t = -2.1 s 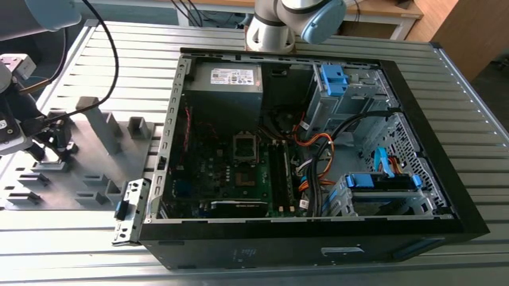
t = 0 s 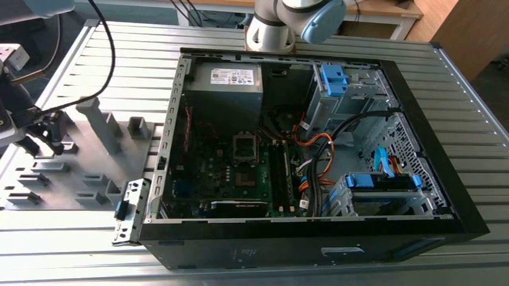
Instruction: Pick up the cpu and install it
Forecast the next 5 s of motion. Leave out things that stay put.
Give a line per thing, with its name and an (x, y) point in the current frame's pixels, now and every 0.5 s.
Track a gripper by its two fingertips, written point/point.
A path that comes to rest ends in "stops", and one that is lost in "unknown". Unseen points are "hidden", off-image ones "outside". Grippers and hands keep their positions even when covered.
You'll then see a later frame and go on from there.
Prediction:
square silver CPU chip: (46, 151) (41, 146) (36, 141) (31, 135) (25, 129) (19, 123) (13, 117) (8, 111) (6, 108) (3, 104) (1, 101)
gripper: (64, 157)/(43, 158) (60, 153)/(39, 154) (55, 147)/(33, 149) (49, 142)/(27, 143) (44, 136)/(21, 137) (37, 129)/(13, 130) (32, 124)/(8, 125) (27, 118)/(1, 119) (20, 111)/outside stops

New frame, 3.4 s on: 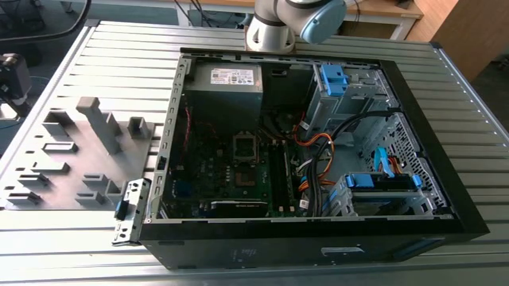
square silver CPU chip: (9, 112) (6, 109) (4, 105) (1, 102) (2, 100) (7, 99) (19, 99) (33, 100) (47, 101) (61, 102) (73, 102)
gripper: (28, 120)/(3, 121) (21, 112)/outside (17, 109)/outside (17, 108)/outside (21, 108)/outside (30, 109)/(4, 110) (42, 109)/(16, 110) (55, 109)/(28, 110) (68, 110)/(42, 111) (81, 110)/(55, 111) (95, 111)/(70, 111)

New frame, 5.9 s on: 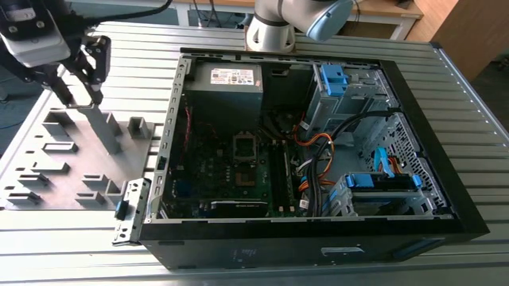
square silver CPU chip: (82, 98) (92, 98) (101, 98) (111, 97) (122, 97) (137, 98) (153, 99) (169, 100) (187, 101) (198, 101) (215, 102)
gripper: (99, 105)/(73, 106) (100, 103)/(73, 103) (112, 103)/(86, 104) (128, 104)/(101, 104) (143, 104)/(117, 105) (158, 105)/(132, 105) (173, 105)/(147, 106) (187, 106)/(162, 106) (202, 106)/(177, 107) (216, 107)/(191, 107) (230, 108)/(206, 108)

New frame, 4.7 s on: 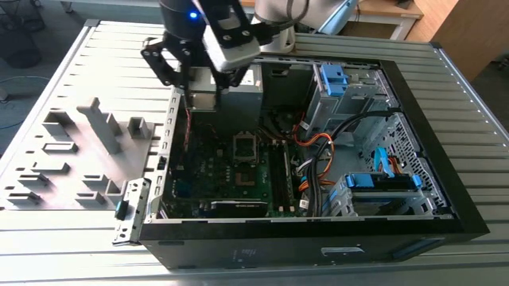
square silver CPU chip: (203, 102) (221, 102) (236, 103) (251, 104) (258, 105) (262, 105) (262, 109) (261, 114) (261, 118) (260, 122) (260, 124)
gripper: (222, 107)/(197, 108) (236, 108)/(211, 108) (250, 108)/(226, 109) (264, 109)/(240, 109) (275, 109)/(251, 109) (275, 109)/(251, 109) (275, 112)/(251, 112) (275, 117)/(251, 117) (274, 122)/(251, 122) (274, 127)/(251, 127) (273, 131)/(251, 132)

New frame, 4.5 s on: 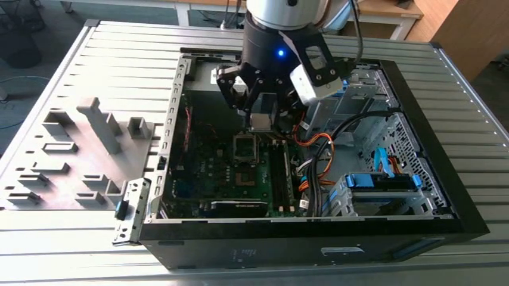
square silver CPU chip: (260, 122) (260, 124) (260, 126) (259, 128) (259, 130) (257, 131) (256, 135) (255, 139) (253, 144) (252, 148) (251, 152)
gripper: (274, 127)/(251, 127) (273, 131)/(251, 132) (273, 133)/(250, 133) (273, 133)/(250, 133) (273, 133)/(250, 133) (272, 134)/(249, 135) (268, 137)/(246, 137) (266, 141)/(244, 141) (266, 146)/(244, 146) (265, 152)/(244, 152) (265, 155)/(244, 156)

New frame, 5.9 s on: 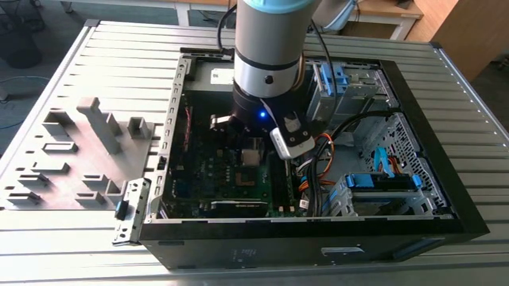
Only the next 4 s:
square silver CPU chip: (251, 158) (250, 159) (250, 160) (250, 161) (250, 162) (249, 164) (248, 166) (247, 168) (246, 170)
gripper: (264, 161)/(244, 161) (264, 163)/(244, 164) (264, 164)/(244, 164) (264, 164)/(244, 164) (264, 164)/(244, 165) (263, 166)/(243, 166) (260, 168)/(241, 169) (260, 171)/(240, 171) (259, 173)/(240, 173)

